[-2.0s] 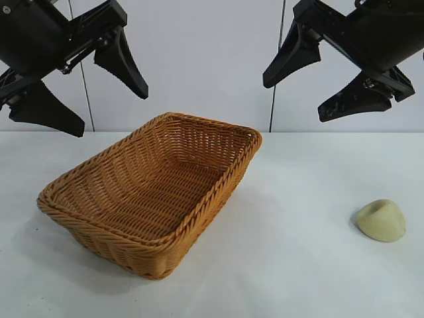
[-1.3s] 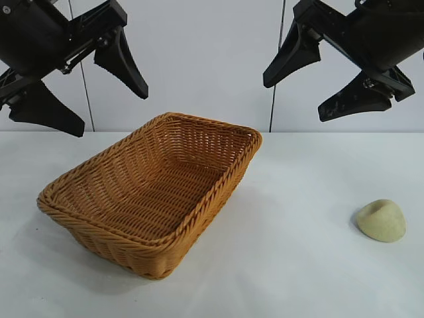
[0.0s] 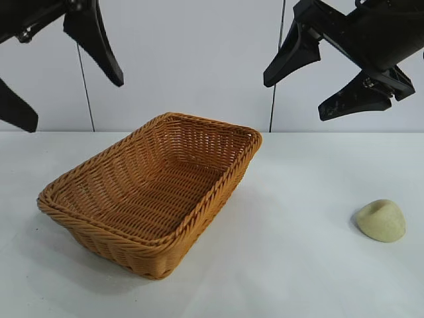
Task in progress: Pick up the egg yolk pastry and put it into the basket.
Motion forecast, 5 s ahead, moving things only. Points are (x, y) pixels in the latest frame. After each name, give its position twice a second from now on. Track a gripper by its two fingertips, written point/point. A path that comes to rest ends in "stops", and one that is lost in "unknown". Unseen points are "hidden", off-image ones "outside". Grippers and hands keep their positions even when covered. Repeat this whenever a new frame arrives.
brown wicker basket: (151, 192) (151, 192) (151, 192) (151, 192) (152, 192) (160, 188) (180, 170) (194, 180) (207, 191) (214, 200) (212, 203)
left gripper: (34, 130)/(121, 84) (9, 187)/(93, 126) (31, 228)/(104, 165) (66, 262)/(127, 204) (76, 273)/(125, 222) (96, 246)/(106, 220) (91, 206)/(99, 185) (95, 196)/(109, 186) (98, 186)/(118, 188) (96, 184)/(126, 192) (91, 180)/(136, 178)

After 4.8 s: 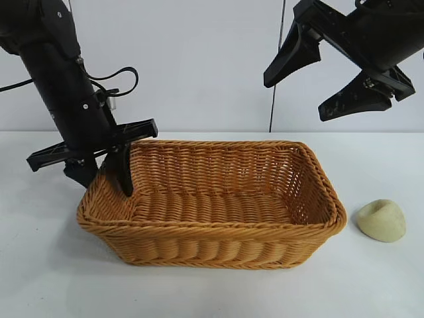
left gripper: (92, 189)/(129, 195) (88, 167)/(147, 152) (32, 113)/(93, 115) (12, 110)/(41, 111) (0, 107)/(9, 109) outside outside outside outside outside outside
right gripper: (266, 85)/(321, 118) (266, 85)/(321, 118) (266, 85)/(321, 118) (266, 85)/(321, 118) (266, 85)/(321, 117) (266, 85)/(321, 117) (266, 85)/(321, 117) (285, 103)/(345, 126) (358, 130)/(407, 140) (366, 193)/(423, 198) (373, 215)/(414, 215)

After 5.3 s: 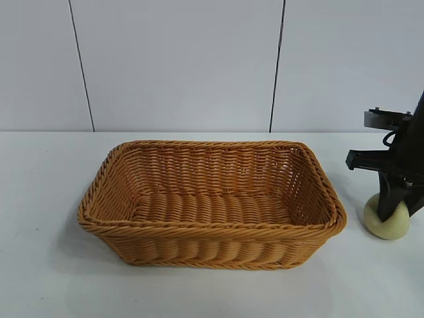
pale yellow egg yolk pastry: (386, 216) (390, 121) (309, 111) (241, 153) (213, 203) stops
right gripper: (383, 221)/(407, 217) (385, 125)/(410, 119) (303, 115)/(329, 105) (236, 159)/(259, 148) (205, 207)/(232, 197) (192, 181)/(245, 172) (206, 109)/(261, 99) (297, 93)/(345, 88) (387, 85)/(423, 84) (401, 89)/(423, 88) outside

